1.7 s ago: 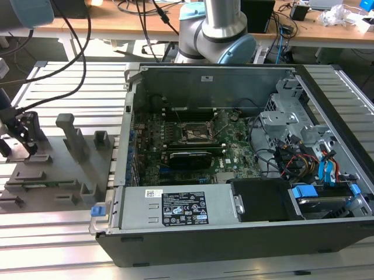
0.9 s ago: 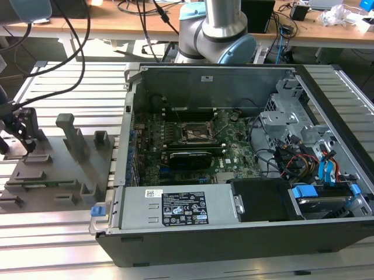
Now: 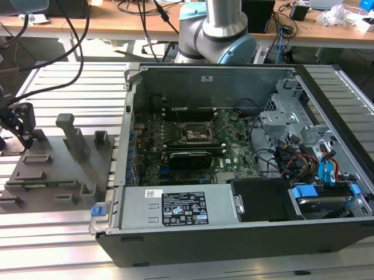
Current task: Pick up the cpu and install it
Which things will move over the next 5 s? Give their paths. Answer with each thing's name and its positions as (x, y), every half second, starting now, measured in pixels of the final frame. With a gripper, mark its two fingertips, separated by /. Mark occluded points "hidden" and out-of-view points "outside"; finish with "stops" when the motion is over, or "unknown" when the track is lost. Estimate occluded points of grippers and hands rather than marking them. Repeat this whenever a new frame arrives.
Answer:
silver square CPU: (12, 146) (10, 144) (9, 142) (7, 140) (5, 138) (4, 135) (2, 133) (1, 130) (1, 127) (0, 124) (0, 121)
gripper: (37, 155)/(15, 156) (35, 153)/(14, 155) (33, 150)/(11, 152) (32, 149)/(10, 151) (31, 147)/(8, 149) (29, 145)/(6, 147) (27, 143)/(4, 145) (26, 140)/(2, 142) (23, 138)/outside (21, 135)/outside (20, 133)/outside

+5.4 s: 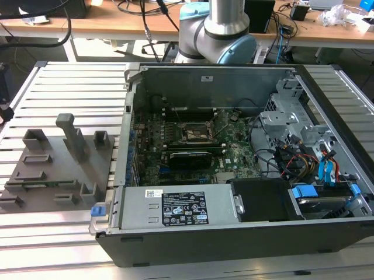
gripper: (18, 131)/outside (17, 129)/outside (15, 127)/outside (13, 125)/outside (7, 117)/outside (5, 114)/outside (2, 111)/outside outside outside outside outside

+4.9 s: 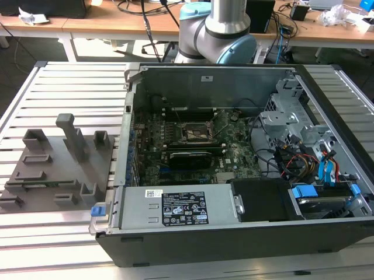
silver square CPU: hidden hidden hidden hidden hidden hidden hidden hidden (4, 77) (11, 77) (18, 77)
gripper: outside outside outside outside outside (9, 97)/outside (19, 97)/outside (25, 97)/outside (34, 97)/(6, 99) (40, 97)/(12, 99) (46, 97)/(18, 99)

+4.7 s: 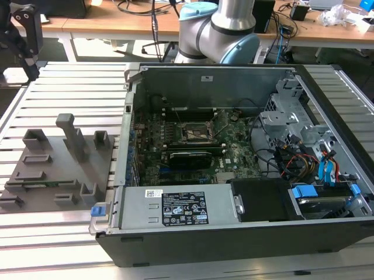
silver square CPU: (14, 77) (20, 77) (29, 78) (40, 78) (52, 78) (62, 78) (69, 78) (77, 78) (86, 78) (94, 78) (100, 78)
gripper: (43, 97)/(14, 99) (48, 97)/(20, 99) (56, 97)/(28, 99) (67, 97)/(40, 99) (75, 97)/(48, 99) (86, 97)/(59, 99) (93, 97)/(66, 99) (100, 97)/(73, 98) (107, 97)/(80, 98) (114, 97)/(88, 98) (120, 97)/(94, 98)

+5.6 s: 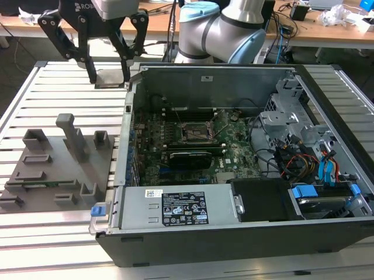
silver square CPU: (109, 79) (119, 79) (128, 79) (136, 79) (142, 79) (149, 80) (157, 81) (163, 85) (168, 88) (172, 90) (174, 92)
gripper: (129, 97)/(103, 98) (136, 97)/(110, 98) (145, 97)/(119, 98) (152, 96)/(127, 98) (158, 96)/(132, 98) (165, 97)/(140, 98) (171, 98)/(146, 100) (177, 101)/(153, 102) (181, 103)/(157, 104) (183, 105)/(160, 106) (185, 106)/(162, 108)

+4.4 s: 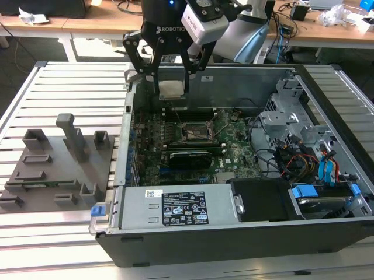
silver square CPU: (171, 90) (173, 92) (176, 94) (181, 97) (183, 99) (186, 102) (191, 104) (193, 106) (196, 106) (198, 103) (199, 101)
gripper: (183, 104)/(159, 106) (185, 106)/(162, 108) (188, 108)/(165, 110) (191, 110)/(169, 112) (193, 112)/(172, 114) (196, 114)/(175, 115) (199, 116)/(178, 117) (202, 117)/(181, 119) (204, 116)/(184, 117) (205, 113)/(186, 114) (207, 110)/(188, 111)

